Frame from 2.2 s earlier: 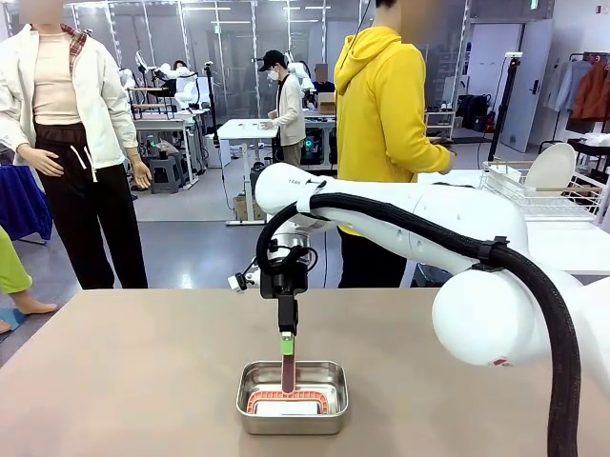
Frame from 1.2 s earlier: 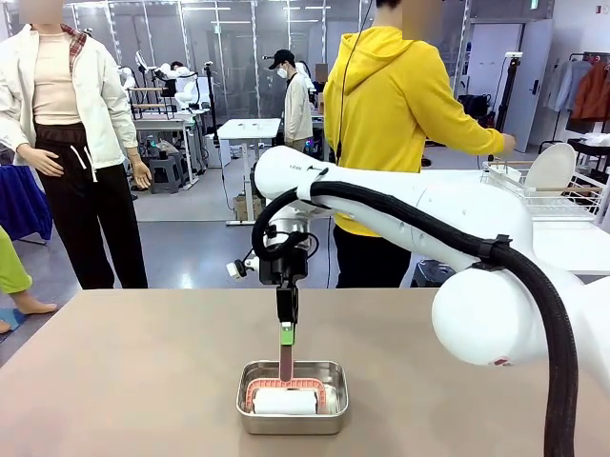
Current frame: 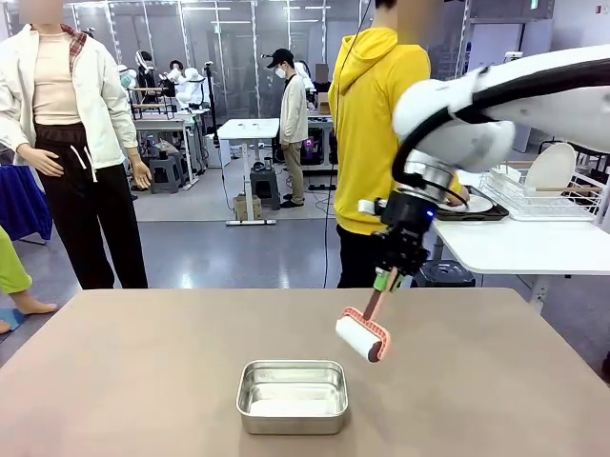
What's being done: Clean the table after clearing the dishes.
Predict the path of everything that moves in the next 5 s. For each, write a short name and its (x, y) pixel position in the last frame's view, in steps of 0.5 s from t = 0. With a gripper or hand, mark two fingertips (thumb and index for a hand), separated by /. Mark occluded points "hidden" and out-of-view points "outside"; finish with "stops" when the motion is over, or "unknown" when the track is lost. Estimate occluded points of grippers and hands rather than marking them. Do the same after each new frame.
pink lint roller: (368, 327) (389, 337) (388, 337) (396, 339) (411, 341) (425, 344) (466, 345) (524, 345) (559, 343) (559, 335) (558, 337)
white plate: (459, 202) (459, 202) (459, 202) (459, 202) (459, 202) (459, 202) (459, 201) (458, 200) (458, 195) (458, 184) (458, 179)
dark gray dishcloth: hidden (439, 146) hidden (442, 160) (434, 162) (426, 163) hidden hidden hidden (457, 166) (458, 176)
hand on the left: (464, 194)/(467, 204) (452, 163)/(456, 170) (446, 160)/(451, 166) (455, 156)/(459, 163) (483, 149)/(487, 157) (512, 143)/(515, 152) (510, 157)/(512, 166) (487, 184)/(489, 193) (469, 193)/(470, 202) (460, 176)/(457, 185) (457, 170)/(453, 179)
robot's right gripper: (390, 292)/(381, 290) (424, 318)/(414, 314) (416, 316)/(406, 311) (411, 317)/(402, 312) (404, 324)/(395, 319) (439, 327)/(431, 321) (495, 323)/(485, 319) (552, 316)/(541, 314) (575, 315)/(563, 314) (581, 304)/(568, 303) (580, 306)/(568, 306)

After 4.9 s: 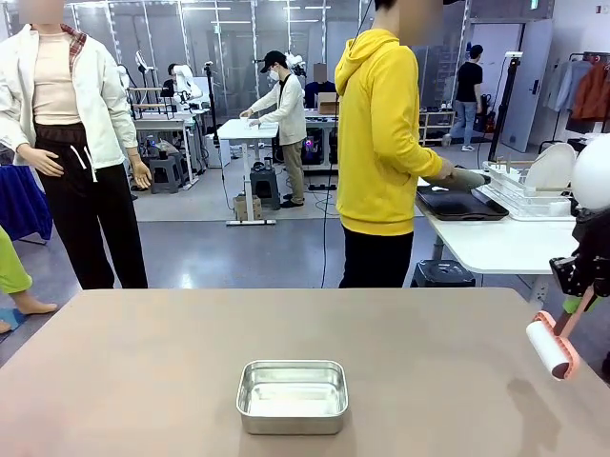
pink lint roller: (558, 337) (559, 335) (555, 325) (552, 314) (412, 274) (316, 351) (291, 366) (292, 367) (299, 372) (301, 380) (301, 375)
white plate: (455, 179) (470, 181) (505, 158) (540, 135) hidden (545, 171) stops
dark gray dishcloth: (463, 175) (438, 177) (438, 176) (437, 175) (431, 181) (431, 179) (434, 178) (435, 178) (435, 178) hidden hidden
hand on the left: (455, 169)/(451, 178) (469, 174)/(462, 184) (507, 151)/(499, 161) (544, 128)/(536, 139) outside outside (562, 152)/(556, 160) (469, 206)/(462, 215) (386, 237)/(395, 242) (393, 233)/(401, 236) (367, 240)/(376, 242)
hand on the right: outside outside outside (429, 160)/(433, 168) outside outside outside outside (415, 177)/(419, 182) outside (388, 221)/(391, 228)
robot's right gripper: (579, 307)/(567, 307) (581, 306)/(568, 305) (581, 306)/(568, 305) (564, 279)/(553, 282) (431, 239)/(425, 246) (323, 309)/(320, 317) (293, 323)/(291, 331) (298, 322)/(296, 330) (306, 324)/(306, 330) (303, 339)/(304, 344) (303, 333)/(304, 339)

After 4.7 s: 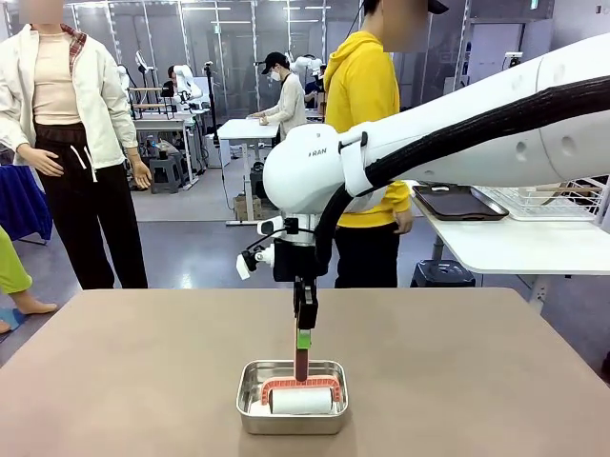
pink lint roller: (301, 383) (301, 369) (301, 377) (301, 387) stops
hand on the left: (396, 231)/(403, 233) (348, 246)/(357, 248) (237, 251)/(233, 258) (229, 269)/(224, 276) (254, 283)/(249, 289) (244, 284)/(238, 290) (233, 285)/(227, 292) stops
hand on the right: outside (388, 221)/(391, 228) (349, 252)/(352, 261) (345, 271)/(348, 280) (361, 285)/(366, 293) (351, 285)/(356, 293) (340, 285)/(345, 293) (339, 284)/(344, 293) stops
robot's right gripper: (303, 342)/(303, 348) (302, 328)/(303, 339) (300, 319)/(301, 340) (297, 313)/(297, 337) (297, 313)/(298, 336) (297, 313)/(298, 337) (297, 313)/(298, 337) (309, 307)/(302, 314) (425, 317)/(424, 290) (574, 339)/(589, 298) outside

